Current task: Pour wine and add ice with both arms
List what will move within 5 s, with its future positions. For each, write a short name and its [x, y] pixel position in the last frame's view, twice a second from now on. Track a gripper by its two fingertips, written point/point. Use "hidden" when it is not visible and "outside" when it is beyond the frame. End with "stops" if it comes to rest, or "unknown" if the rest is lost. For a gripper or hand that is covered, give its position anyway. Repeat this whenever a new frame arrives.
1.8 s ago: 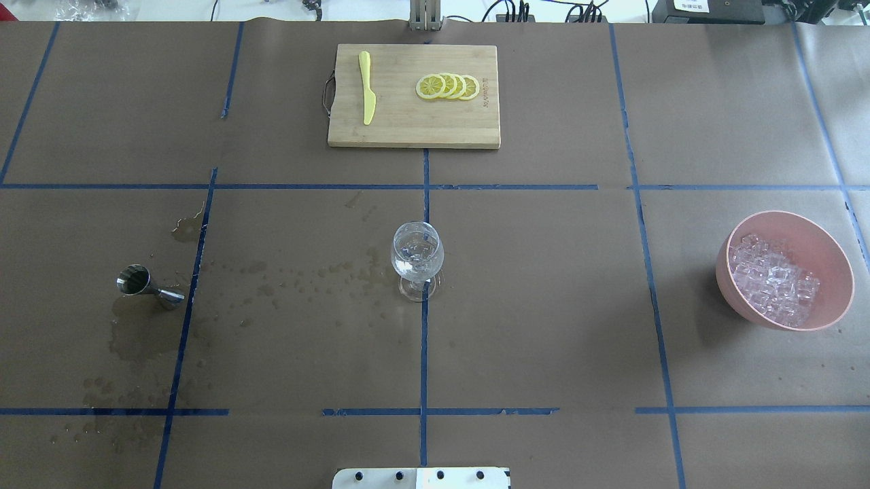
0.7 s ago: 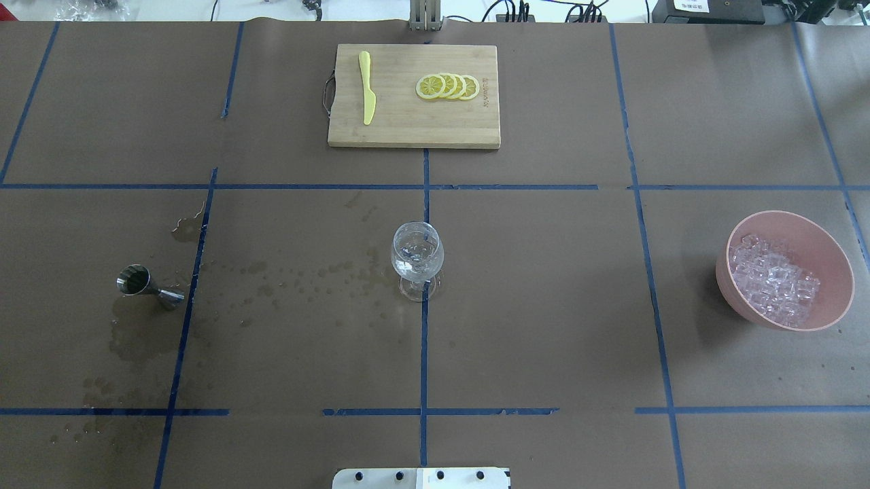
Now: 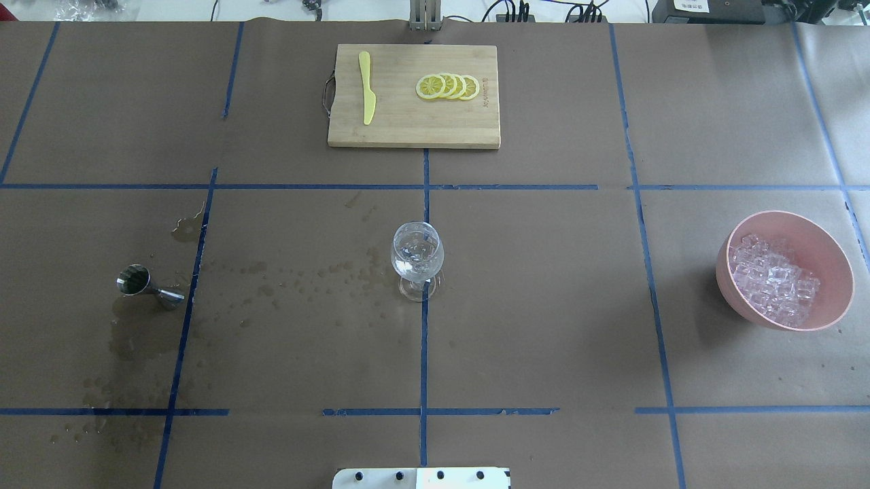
robot's left gripper: outside outside outside/[22, 160] [57, 189]/[111, 206] [83, 236]/[139, 251] [102, 258]/[156, 270] [102, 266]/[157, 275] [114, 271]/[168, 280] [127, 278]/[177, 285] [142, 279]/[175, 284] [151, 280]/[171, 283]

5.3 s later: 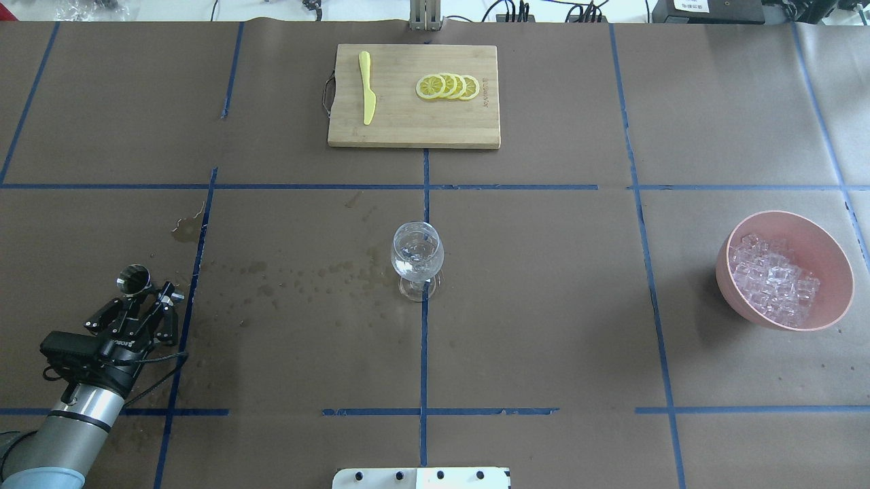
steel jigger: [150, 287] [147, 284] [142, 279] [145, 261] [174, 244] [246, 228] [317, 213] [340, 212] [355, 214] [370, 216] [370, 214]
robot's left gripper: [151, 280]/[171, 283] [154, 279]/[166, 281] [149, 274]/[160, 275] [138, 257]/[150, 260] [181, 233]/[194, 238] [260, 215]/[274, 219] [314, 202]/[327, 208] [341, 203]/[353, 210] [362, 207]/[373, 215] [362, 204]/[370, 212] [364, 199]/[371, 208]

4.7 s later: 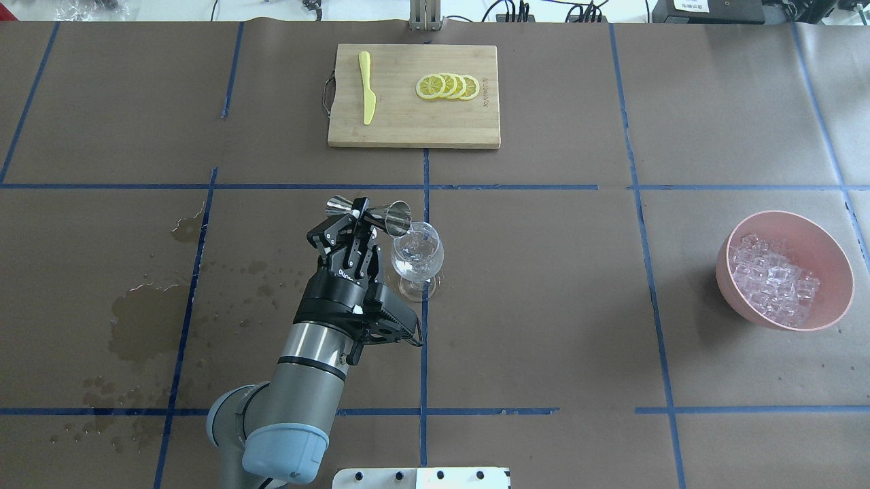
steel jigger: [371, 215] [369, 213] [368, 210] [371, 212] [375, 215] [373, 216] [362, 216] [311, 226] [241, 247] [159, 275] [100, 308]
robot's left gripper: [363, 201]/[371, 209] [363, 198]/[370, 206] [362, 193]/[366, 202] [368, 197]/[371, 206] [373, 199]/[374, 207] [371, 200]/[375, 208] [353, 198]/[362, 206] [286, 212]/[297, 219] [215, 235]/[228, 242] [134, 266]/[148, 274] [96, 289]/[111, 297]

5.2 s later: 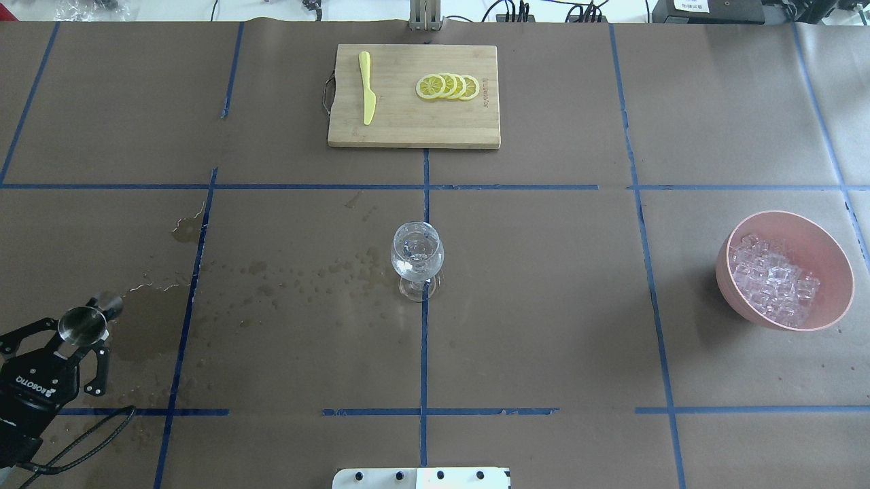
steel jigger: [90, 319] [104, 368] [116, 358] [126, 340] [139, 328] [168, 362] [195, 454] [178, 408] [156, 341] [130, 267] [82, 118]
robot's left gripper: [103, 310]/[117, 318] [123, 364]/[134, 371] [115, 360]/[125, 366] [132, 330]/[144, 336] [144, 306]/[160, 313] [176, 341]/[189, 350] [215, 440]/[227, 453] [203, 401]/[215, 414] [167, 304]/[183, 314] [71, 170]/[92, 179] [27, 34]/[51, 47]

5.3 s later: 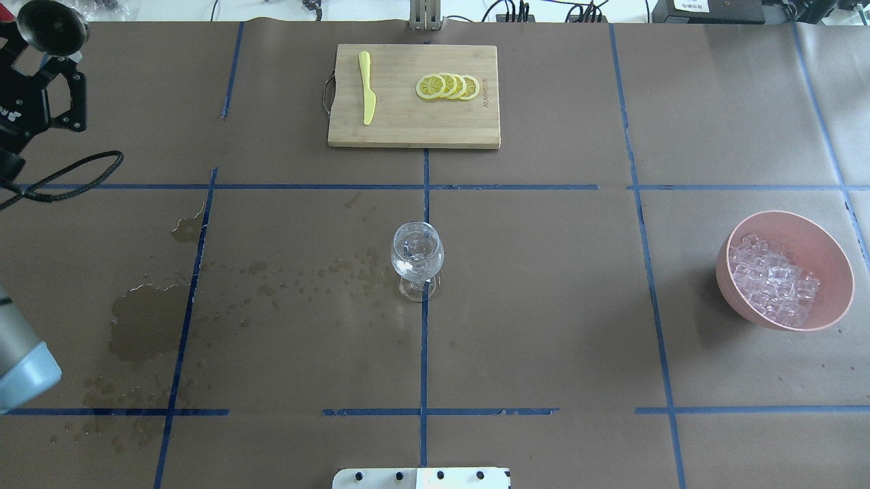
steel jigger: [54, 31] [96, 80] [42, 151] [29, 195] [81, 222] [106, 236] [125, 247] [142, 258] [152, 269] stops
robot's left gripper: [82, 1]/[100, 18] [118, 83]/[128, 95] [27, 159]/[36, 167] [38, 177]/[48, 183] [98, 219]/[107, 223] [122, 238]/[132, 241] [137, 246]/[147, 250] [160, 260]/[169, 265] [165, 268]/[175, 273] [154, 265]/[182, 278] [134, 247]/[178, 269]

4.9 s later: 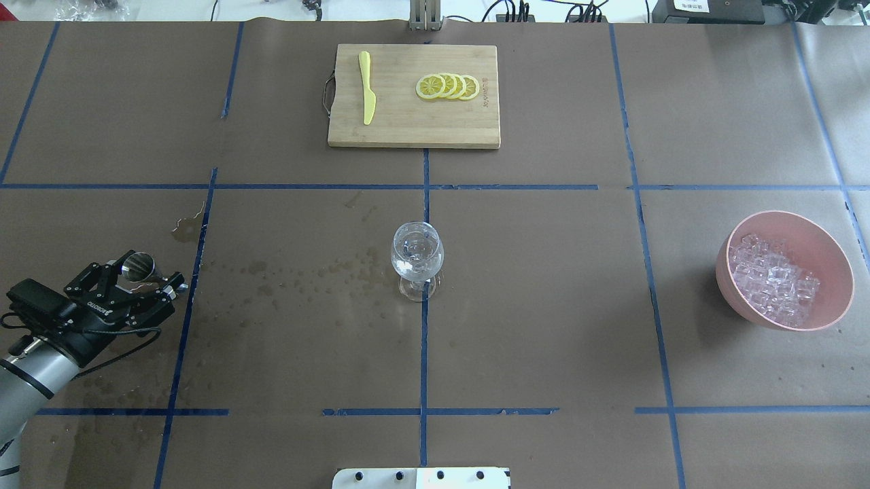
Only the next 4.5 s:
robot's left gripper: [139, 255]/[182, 275] [121, 233]/[167, 257] [106, 194]/[155, 223] [26, 124]/[75, 156] outside outside outside stops
robot's right gripper: outside outside outside outside outside outside outside outside [780, 265]/[833, 260] [766, 269]/[811, 267]

